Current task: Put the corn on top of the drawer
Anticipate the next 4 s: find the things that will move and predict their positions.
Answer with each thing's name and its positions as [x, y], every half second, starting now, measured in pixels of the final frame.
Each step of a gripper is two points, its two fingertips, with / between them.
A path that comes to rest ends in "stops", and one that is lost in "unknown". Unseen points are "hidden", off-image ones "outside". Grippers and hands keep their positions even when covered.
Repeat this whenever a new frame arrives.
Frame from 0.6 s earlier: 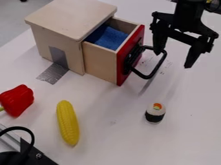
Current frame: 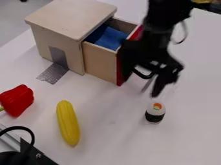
yellow toy corn: [68, 123] [65, 122] [63, 121] [62, 117] [62, 101] [63, 75] [61, 8] [62, 9] [62, 14]
black robot gripper: [125, 81]/[154, 96] [96, 97]/[125, 110] [67, 113]/[95, 124] [44, 123]/[71, 133] [45, 108]/[70, 117] [46, 82]/[68, 91] [44, 12]/[65, 22] [46, 13]/[63, 23] [46, 17]/[63, 25]

